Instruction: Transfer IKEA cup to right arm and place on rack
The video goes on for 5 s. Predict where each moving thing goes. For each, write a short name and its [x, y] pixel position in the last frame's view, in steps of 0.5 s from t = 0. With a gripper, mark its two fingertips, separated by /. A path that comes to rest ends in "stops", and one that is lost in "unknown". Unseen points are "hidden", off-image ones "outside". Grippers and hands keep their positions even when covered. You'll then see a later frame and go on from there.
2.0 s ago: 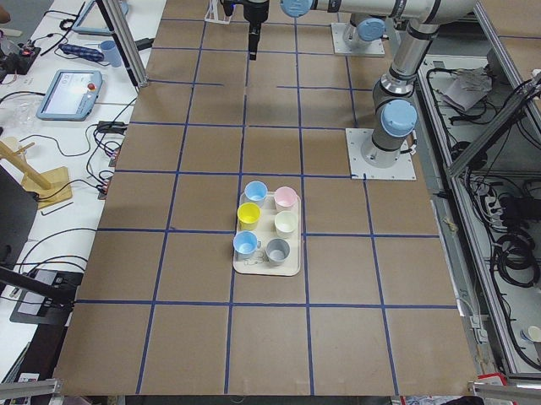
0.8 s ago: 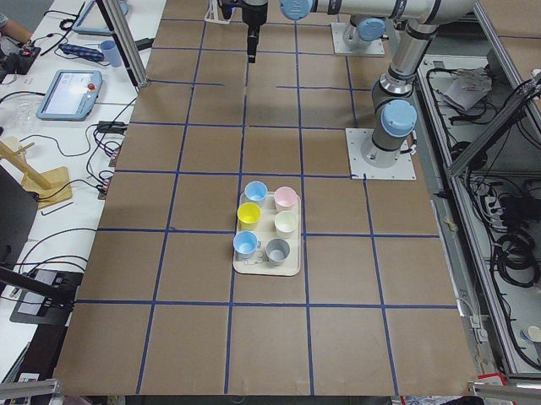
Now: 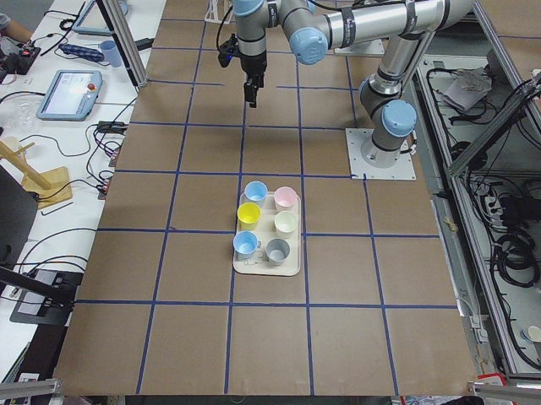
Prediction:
pale cream plastic cup: [286, 224] [286, 224] [286, 224] [286, 224] [286, 224] [286, 224] [286, 224] [286, 224] [284, 207] [283, 184] [280, 153]
black two-finger gripper: [253, 107]/[249, 102] [258, 144]/[254, 139] [263, 181]/[259, 176] [268, 204]/[263, 200] [273, 212]/[266, 210] [278, 219]/[270, 219] [281, 224]/[273, 226] [280, 226]/[275, 227] [279, 209]/[275, 210] [277, 185]/[273, 186] [275, 155]/[270, 156]

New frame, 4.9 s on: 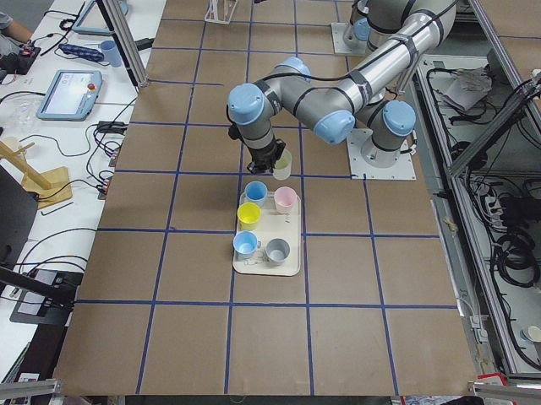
pale cream plastic cup: [281, 165] [273, 108] [266, 62] [261, 39] [256, 16] [254, 4] [254, 3] [254, 2] [254, 2] [254, 2] hidden
black two-finger gripper: [276, 166]/[272, 167] [268, 110]/[264, 110] [261, 66]/[257, 65] [259, 44]/[255, 43] [256, 22]/[252, 21] [256, 10]/[251, 10] [256, 9]/[252, 9] stops

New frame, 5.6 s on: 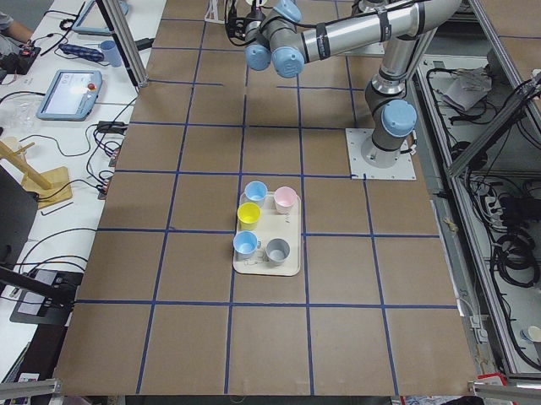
black two-finger gripper: [258, 6]/[251, 6] [258, 5]/[251, 5] [258, 4]/[252, 4] [264, 31]/[261, 28] [265, 50]/[264, 45] [257, 55]/[257, 50] [253, 60]/[253, 55] [254, 62]/[254, 57] [257, 62]/[257, 57] stops

